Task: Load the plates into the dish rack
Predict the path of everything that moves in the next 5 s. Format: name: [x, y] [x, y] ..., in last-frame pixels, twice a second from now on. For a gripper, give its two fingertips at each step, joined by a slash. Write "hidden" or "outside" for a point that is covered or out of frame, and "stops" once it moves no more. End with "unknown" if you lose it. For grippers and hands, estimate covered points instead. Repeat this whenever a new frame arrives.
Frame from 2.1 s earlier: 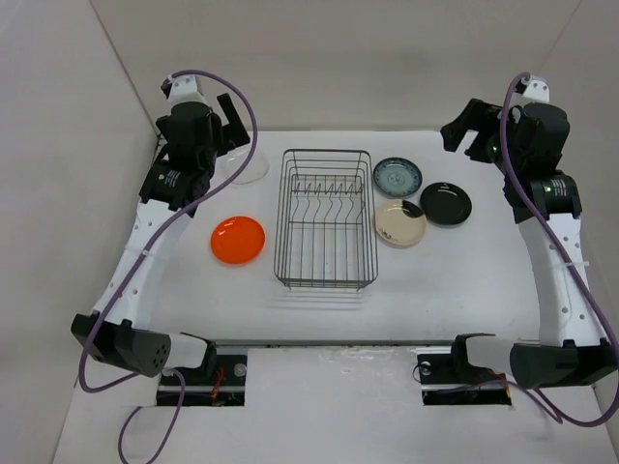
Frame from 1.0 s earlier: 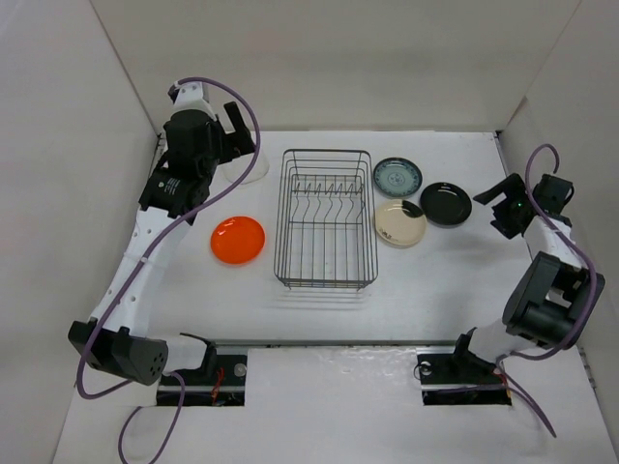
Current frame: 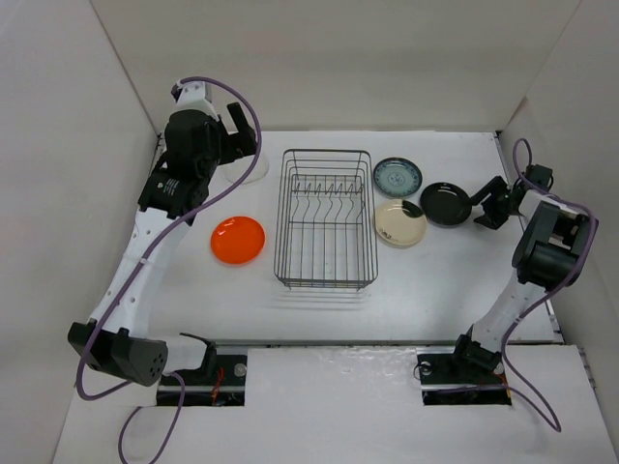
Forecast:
black plate: [446, 204] [444, 202] [453, 191] [450, 161] [407, 146] [381, 173] [373, 183] [372, 183] [365, 186] [361, 190] [355, 196]
robot's left gripper: [214, 140]/[253, 131] [223, 144]/[260, 136] [223, 144]/[260, 136] [222, 144]/[260, 135] [210, 147]/[248, 136] [207, 150]/[244, 137] [210, 150]/[247, 137] [210, 150]/[247, 137] [203, 150]/[239, 134] stops
robot's right gripper: [463, 203]/[474, 219] [460, 209]/[464, 214] [467, 210]/[467, 210] [484, 164]/[484, 164] [428, 148]/[428, 148] [407, 172]/[407, 172] [396, 179]/[396, 179] [392, 183]/[392, 183] [384, 182]/[384, 182] [375, 184]/[383, 185] [370, 184]/[390, 186]

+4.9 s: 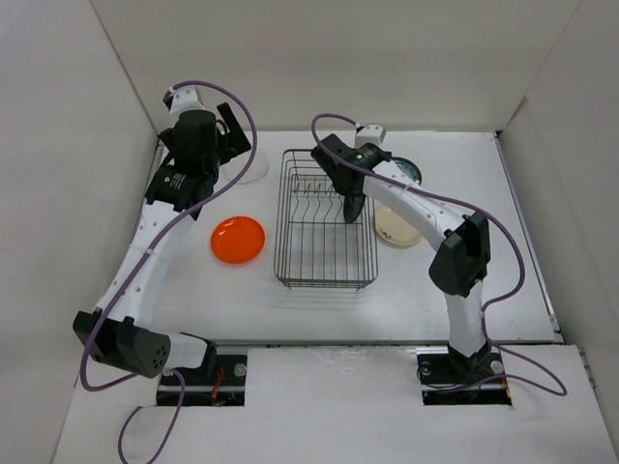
cream plate with dark patch: [400, 222] [400, 222] [400, 222] [400, 222] [400, 218] [411, 212] [426, 163] [388, 168] [366, 174] [359, 175] [355, 179]
robot's left gripper: [201, 149]/[238, 133] [210, 145]/[248, 132] [202, 140]/[236, 127] [189, 146]/[219, 128] [192, 149]/[221, 131] [190, 148]/[219, 129] [188, 149]/[217, 130] [184, 149]/[214, 129] [184, 146]/[213, 127] [172, 145]/[202, 122] [172, 146]/[202, 124]
robot's right gripper: [369, 184]/[389, 186] [426, 189]/[446, 198] [415, 216]/[432, 225] [419, 222]/[428, 227] [423, 223]/[423, 223] [437, 216]/[437, 216] [451, 164]/[451, 164] [412, 161]/[412, 161] [392, 159]/[392, 159] [379, 165]/[379, 165] [374, 170]/[374, 170]

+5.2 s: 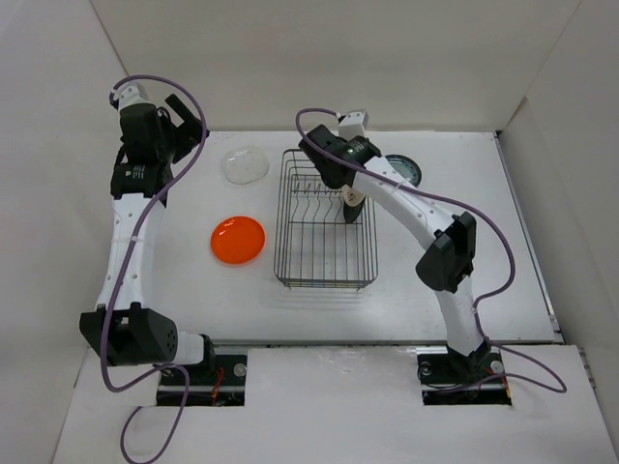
cream plate with dark patch: [354, 181] [349, 188] [346, 195] stops
blue patterned plate: [397, 174] [397, 174] [397, 174] [397, 174] [397, 174] [397, 174] [397, 174] [397, 176] [403, 169] [407, 150] [375, 150]
robot's left gripper: [172, 146]/[202, 124] [172, 147]/[202, 124] [172, 147]/[202, 124] [175, 146]/[204, 124] [181, 147]/[211, 126] stops
robot's right gripper: [372, 171]/[372, 171] [368, 175]/[368, 175] [359, 174]/[366, 174] [421, 150]/[447, 159] [404, 186]/[423, 197] [407, 182]/[425, 192] [413, 181]/[420, 186] [417, 184]/[417, 185] [430, 183]/[430, 183] [436, 154]/[436, 154] [405, 144]/[405, 144]

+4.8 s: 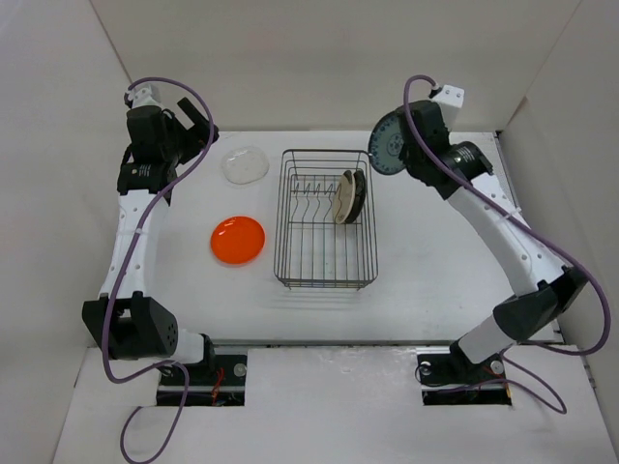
blue patterned plate: [390, 143] [350, 163] [344, 174] [340, 175] [339, 176] [338, 177] [334, 180] [327, 186] [323, 195] stops
robot's left gripper: [186, 147]/[215, 127] [178, 150]/[208, 129] [177, 150]/[207, 129] [175, 155]/[202, 130] [175, 156]/[201, 130] [175, 156]/[202, 130] [175, 156]/[201, 130] [174, 156]/[201, 130] [171, 157]/[198, 131] [170, 162]/[196, 136] [183, 166]/[207, 143]
robot's right gripper: [419, 147]/[419, 147] [372, 162]/[372, 162] [364, 164]/[365, 164] [358, 168]/[358, 168] [359, 168]/[359, 168] [357, 169]/[357, 169] [351, 174]/[351, 174] [345, 176]/[345, 176] [335, 184]/[343, 183] [322, 173]/[350, 170] [264, 164]/[291, 147]

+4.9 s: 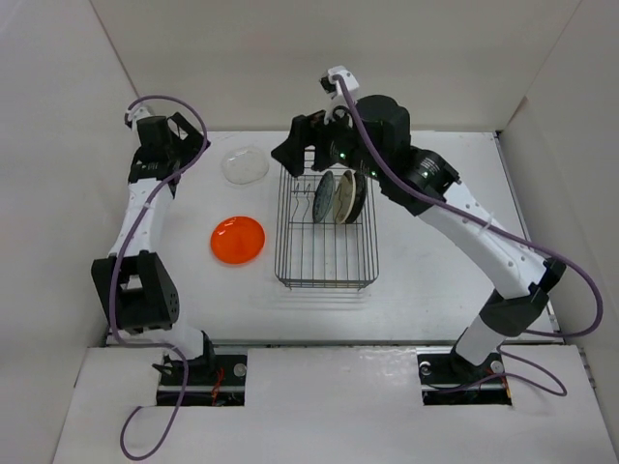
clear glass plate: [245, 165] [245, 165] [245, 165] [245, 165] [246, 164] [229, 148] [243, 135] [266, 146] [277, 151] [312, 163] [314, 176]
robot's left gripper: [180, 164]/[204, 141] [208, 181]/[229, 165] [212, 171]/[228, 159] [223, 172]/[235, 164] [227, 170]/[227, 170] [207, 152]/[208, 151] [224, 136]/[225, 136] [240, 142]/[241, 142] [224, 154]/[249, 138] [188, 165]/[214, 139] [188, 166]/[215, 140]
robot's right gripper: [271, 152]/[300, 138] [248, 205]/[264, 177] [249, 206]/[267, 179] [247, 205]/[266, 180] [247, 203]/[267, 178] [256, 184]/[281, 163] [278, 130]/[300, 119] [276, 139]/[289, 135] [285, 146]/[285, 146] [348, 156]/[348, 156] [348, 168]/[348, 168]

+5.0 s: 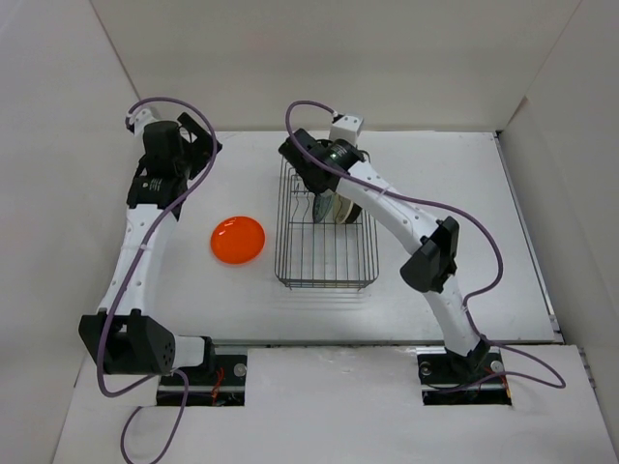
clear glass plate: [314, 177] [313, 179] [311, 187] [312, 193] stops
orange plate: [237, 240] [237, 240] [237, 240] [237, 240] [237, 240] [237, 240] [239, 239] [243, 234] [243, 229] [238, 225] [220, 166]
robot's left gripper: [188, 166]/[215, 140] [186, 164]/[213, 138] [184, 162]/[210, 135] [182, 161]/[209, 135] [168, 171]/[192, 142] [196, 249]/[210, 220] [222, 255]/[229, 236] [225, 251]/[227, 246] [226, 248]/[227, 246] [224, 244]/[225, 243] [201, 189]/[201, 188]
robot's right gripper: [348, 168]/[348, 168] [344, 169]/[344, 169] [333, 177]/[333, 177] [321, 181]/[331, 182] [320, 158]/[355, 163] [325, 153]/[364, 151] [315, 169]/[351, 159] [317, 165]/[355, 156] [317, 166]/[354, 156] [318, 168]/[354, 157] [309, 156]/[340, 143]

